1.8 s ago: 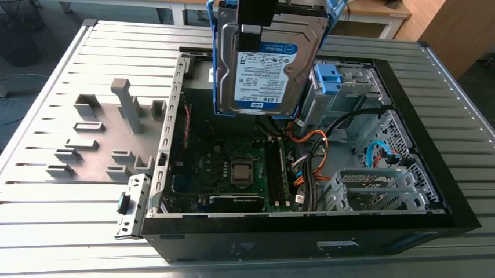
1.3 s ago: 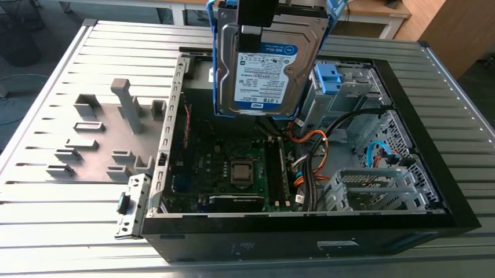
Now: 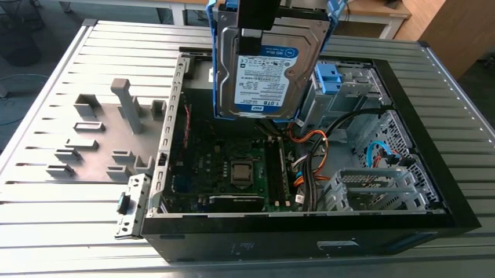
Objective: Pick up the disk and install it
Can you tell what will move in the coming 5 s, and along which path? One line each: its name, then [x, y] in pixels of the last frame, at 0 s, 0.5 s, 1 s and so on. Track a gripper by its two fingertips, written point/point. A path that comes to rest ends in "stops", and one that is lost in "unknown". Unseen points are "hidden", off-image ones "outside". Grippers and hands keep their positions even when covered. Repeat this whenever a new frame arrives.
hard disk in blue caddy: [268, 66] [268, 67] [268, 69] [268, 71] [268, 73] [269, 75] [269, 77] [270, 79] [270, 81] stops
gripper: [248, 36]/[248, 52] [248, 37]/[248, 54] [248, 39]/[248, 56] [249, 41]/[248, 58] [249, 43]/[249, 60] [249, 46]/[249, 63] [249, 49]/[249, 66] [249, 51]/[249, 70] [250, 54]/[250, 73] stops

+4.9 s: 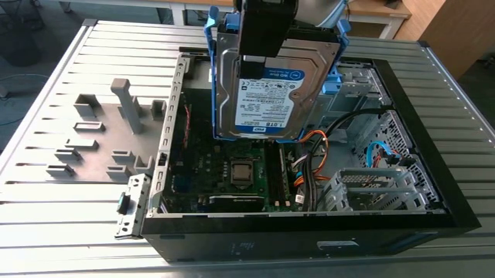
hard disk in blue caddy: [271, 84] [274, 85] [276, 85] [279, 85] [282, 85] [284, 85] [286, 85] [288, 85] [289, 85] stops
gripper: [250, 56]/[250, 75] [252, 56]/[252, 75] [255, 56]/[255, 75] [257, 56]/[258, 75] [260, 56]/[260, 75] [262, 56]/[263, 75] [264, 56]/[265, 75] [265, 56]/[266, 75] [267, 56]/[268, 75] [269, 57]/[270, 75] [271, 57]/[272, 75]

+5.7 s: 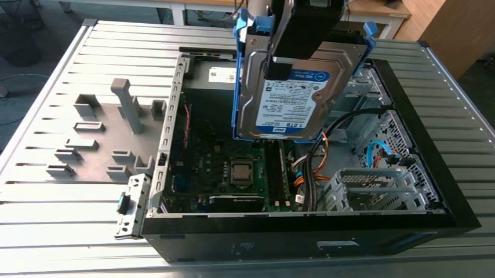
hard disk in blue caddy: [295, 85] [298, 85] [300, 85] [302, 86] [304, 86] [306, 86] [308, 86] [310, 86] [312, 86] stops
gripper: [274, 57]/[275, 75] [275, 57]/[277, 76] [278, 57]/[279, 76] [280, 57]/[282, 76] [282, 57]/[284, 76] [284, 57]/[286, 76] [286, 57]/[288, 76] [288, 57]/[290, 76] [290, 57]/[292, 76] stops

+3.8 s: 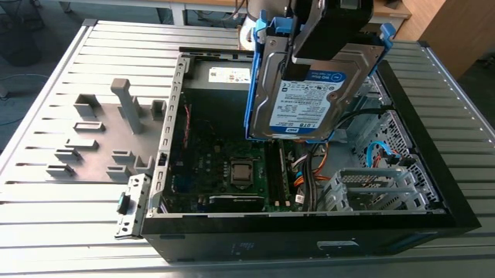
hard disk in blue caddy: [311, 86] [313, 86] [314, 86] [316, 86] [318, 86] [320, 86] [322, 86] [324, 86] [326, 86] [328, 86] [330, 86]
gripper: [289, 57]/[291, 76] [291, 57]/[293, 76] [293, 57]/[295, 76] [294, 57]/[297, 76] [296, 58]/[299, 76] [298, 58]/[301, 76] [300, 58]/[303, 76] [302, 58]/[306, 76] [305, 58]/[308, 77] stops

